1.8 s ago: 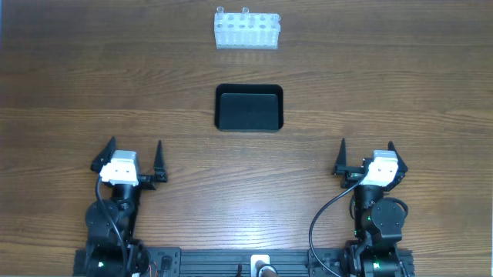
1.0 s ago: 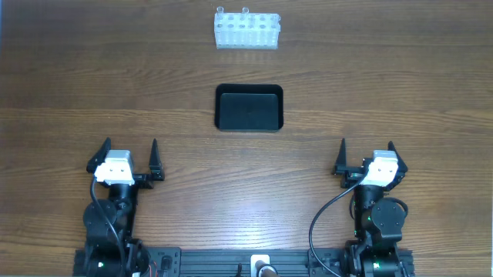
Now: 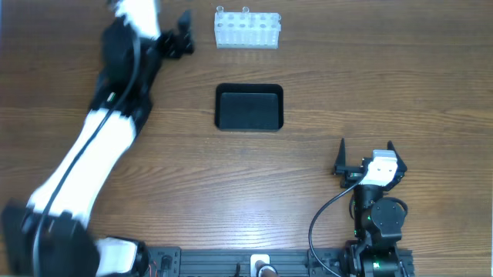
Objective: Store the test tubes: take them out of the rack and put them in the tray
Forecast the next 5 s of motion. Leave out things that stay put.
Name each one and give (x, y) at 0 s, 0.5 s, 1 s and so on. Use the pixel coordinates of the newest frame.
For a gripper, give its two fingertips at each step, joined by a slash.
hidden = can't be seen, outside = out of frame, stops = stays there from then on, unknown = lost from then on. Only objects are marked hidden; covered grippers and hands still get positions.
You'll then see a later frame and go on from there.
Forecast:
left gripper: (132, 2)/(188, 10) (203, 1)/(240, 2) (207, 3)/(238, 5) (210, 6)/(234, 7) (214, 8)/(230, 9) (216, 10)/(228, 11) (218, 12)/(227, 13) (218, 11)/(226, 12) (217, 7)/(224, 8) (213, 8)/(220, 10) (216, 38)/(223, 39)

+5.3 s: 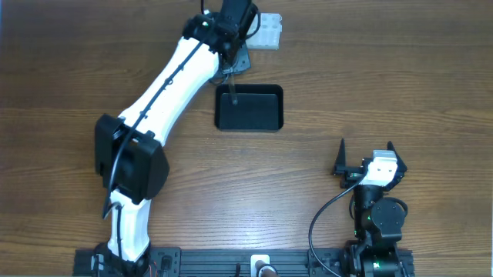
clear test tube: (233, 88) (230, 94) (227, 100) (226, 104) (226, 106) (226, 110) stops
left gripper: (227, 74)/(235, 74) (225, 80)/(233, 80) (224, 86)/(231, 86) (223, 90)/(230, 90) (223, 92)/(230, 92) (222, 94)/(232, 94) (220, 81)/(234, 81) (216, 47)/(236, 47) (212, 14)/(237, 14) (215, 0)/(243, 1) (223, 0)/(251, 3)

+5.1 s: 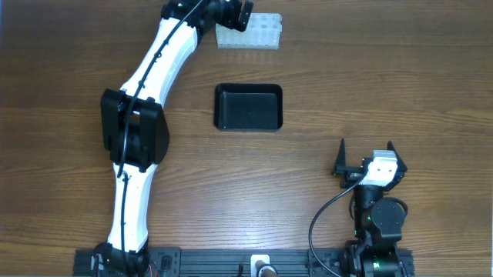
left gripper: (225, 0)/(253, 3) (230, 0)/(256, 7) (230, 0)/(255, 5) (228, 0)/(253, 5) (233, 2)/(254, 8) (240, 4)/(252, 7) (240, 4)/(252, 7) (241, 4)/(252, 7) stops

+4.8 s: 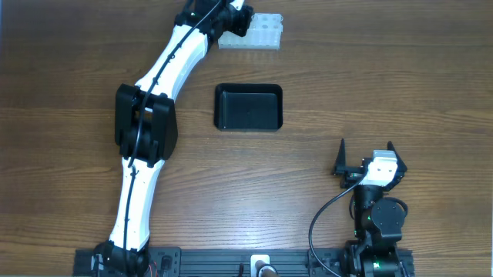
clear test tube: (247, 23) (247, 23) (247, 23) (242, 38) (237, 54) (234, 70) (236, 88) (237, 99) (236, 105) (236, 109) (236, 110)
left gripper: (244, 7)/(252, 10) (244, 6)/(251, 9) (244, 6)/(250, 9) (239, 22)/(246, 24) (234, 39)/(241, 39) (230, 55)/(238, 55) (233, 73)/(240, 73) (234, 84)/(241, 84) (233, 90)/(240, 90) (231, 93)/(242, 93) (230, 75)/(249, 77)

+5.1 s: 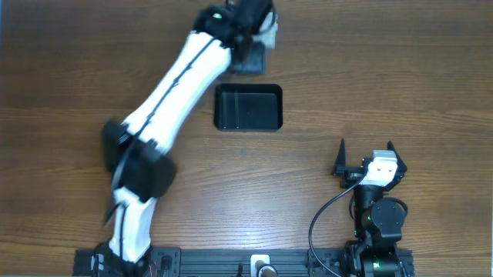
left gripper: (230, 71)/(251, 72) (141, 39)/(196, 45) (100, 81)/(158, 87) (110, 121)/(160, 128) (121, 133)/(167, 141) stops
right gripper: (343, 138)/(390, 141) (343, 138)/(390, 141) (343, 138)/(390, 141) (343, 138)/(390, 141) (343, 138)/(390, 141) (343, 138)/(390, 141) (343, 138)/(390, 141) (332, 112)/(382, 113) (319, 78)/(372, 78) (306, 45)/(362, 42) (225, 18)/(280, 12)

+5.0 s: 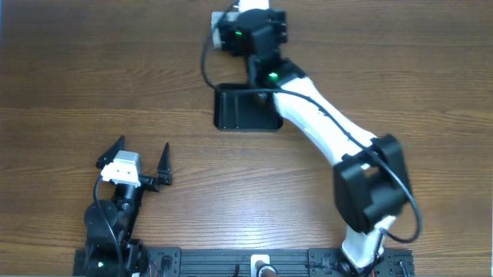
right gripper: (225, 18)/(280, 12) (215, 21)/(262, 16) (225, 17)/(271, 13) (230, 17)/(267, 14) (238, 19)/(261, 17) (244, 19)/(257, 19) (245, 20)/(256, 19) (246, 20)/(255, 19) (251, 16)/(258, 15) (254, 33)/(262, 32) (253, 64)/(260, 64)

